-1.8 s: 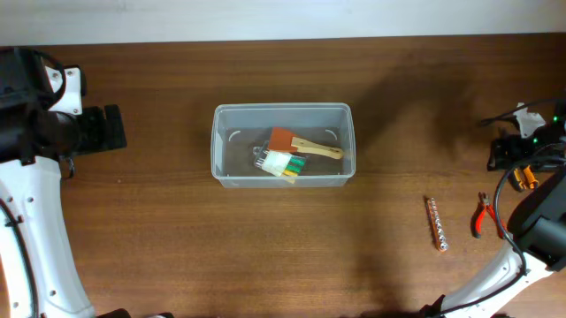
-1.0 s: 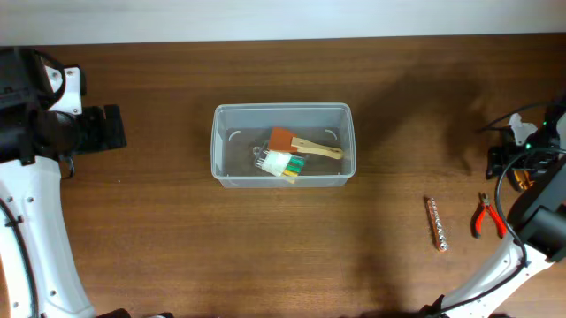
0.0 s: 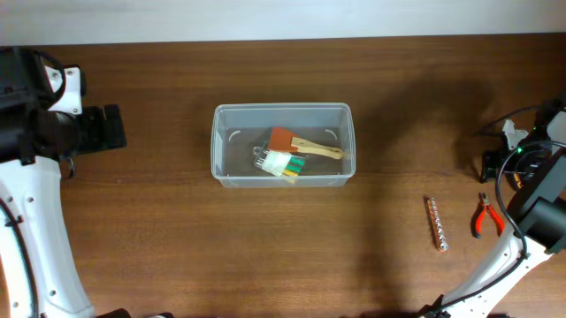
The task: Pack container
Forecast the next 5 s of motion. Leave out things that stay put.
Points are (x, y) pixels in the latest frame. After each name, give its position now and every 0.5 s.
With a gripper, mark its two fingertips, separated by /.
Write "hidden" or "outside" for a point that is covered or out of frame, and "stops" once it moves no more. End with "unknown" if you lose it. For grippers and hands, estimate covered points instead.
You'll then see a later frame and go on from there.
yellow and black pliers: (521, 166) (520, 166) (519, 165) (519, 165) (519, 165) (517, 165) (516, 165) (518, 165) (520, 164) (525, 147) (494, 111)
robot's right gripper: (483, 181)/(521, 184) (482, 176)/(520, 178) (482, 169)/(518, 172) (483, 169)/(515, 171) (484, 169)/(516, 172) (493, 170)/(509, 172) (493, 170)/(508, 172) (498, 171)/(506, 173) (501, 174)/(508, 175) (513, 157)/(515, 158) (494, 109)/(496, 110)

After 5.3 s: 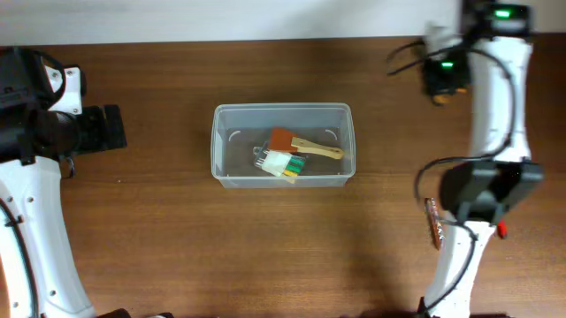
yellow and black pliers: (441, 81) (329, 107) (294, 136) (296, 147) stops
robot's right gripper: (427, 90)/(430, 89) (314, 115)/(316, 112) (300, 155)/(301, 152) (296, 169)/(305, 147) (328, 137)/(351, 105) (443, 111)/(493, 103) (459, 172)/(501, 181) (453, 191)/(494, 205) (455, 192)/(498, 205) (457, 201)/(497, 215) (448, 216)/(487, 229)

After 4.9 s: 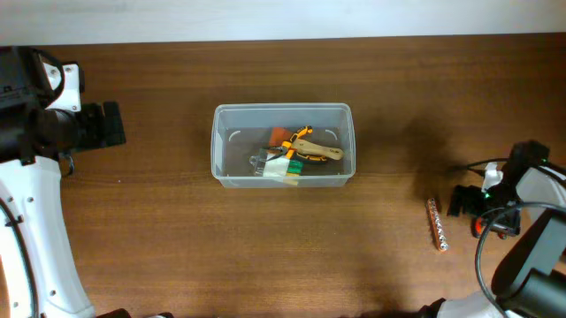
red-handled cutting pliers: (488, 217) (488, 217) (488, 217) (488, 217) (487, 217) (489, 212) (492, 192) (467, 126) hidden hidden hidden
robot's right gripper: (450, 213)/(489, 227) (451, 212)/(490, 225) (450, 214)/(489, 226) (451, 211)/(489, 223) (464, 214)/(479, 219) (469, 216)/(475, 218) (484, 203)/(485, 203) (436, 114)/(437, 114) (312, 113)/(313, 112) (308, 143)/(309, 142) (316, 148)/(317, 146)

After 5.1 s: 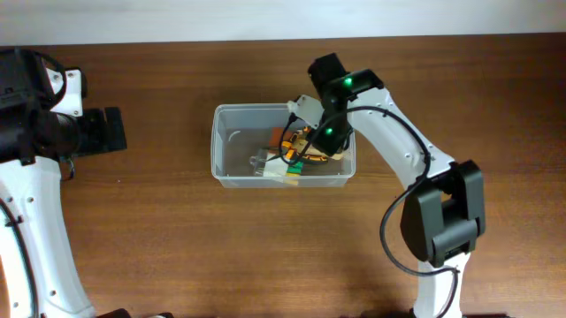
robot's right gripper: (319, 147)/(320, 145) (319, 152)/(324, 146) (301, 105)/(332, 80) (457, 44)/(523, 38) (502, 91)/outside (443, 149)/(502, 147) (409, 201)/(456, 198) (412, 193)/(461, 184) (401, 174)/(455, 159) (404, 186)/(458, 175) (396, 192)/(446, 182)

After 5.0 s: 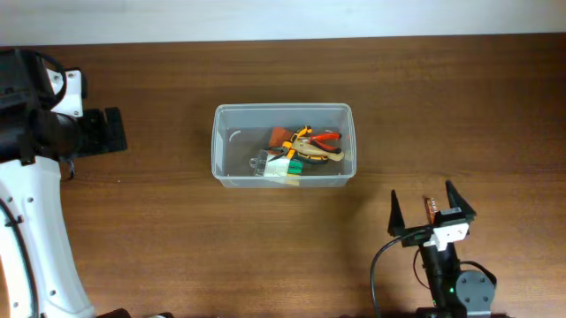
robot's left gripper: (64, 139)/(120, 130) (64, 139)/(120, 130) (64, 139)/(120, 130) (64, 139)/(120, 130) (63, 115)/(119, 107) (108, 142)/(164, 143) (136, 181)/(188, 184) (141, 194)/(191, 194) (141, 203)/(189, 200) stops

